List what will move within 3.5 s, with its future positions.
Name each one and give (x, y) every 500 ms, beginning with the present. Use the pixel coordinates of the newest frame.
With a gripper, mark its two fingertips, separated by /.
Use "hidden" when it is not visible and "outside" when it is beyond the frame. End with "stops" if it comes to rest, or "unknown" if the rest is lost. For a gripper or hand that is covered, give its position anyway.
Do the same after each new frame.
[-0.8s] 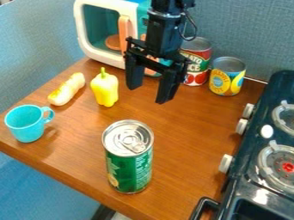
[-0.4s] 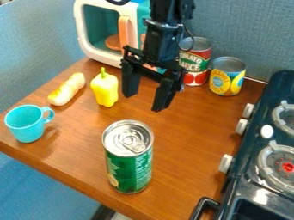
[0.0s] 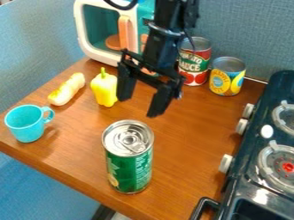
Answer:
green pull-tab can: (129, 157) (129, 157) (129, 157) (129, 157) (145, 141) (174, 117) (185, 104) (187, 101)
black robot gripper: (123, 99)/(153, 115) (114, 126)/(147, 144) (106, 152)/(141, 171) (97, 175)/(134, 193) (109, 144)/(136, 166) (141, 107)/(164, 128) (149, 97)/(175, 112) (130, 86)/(161, 100)

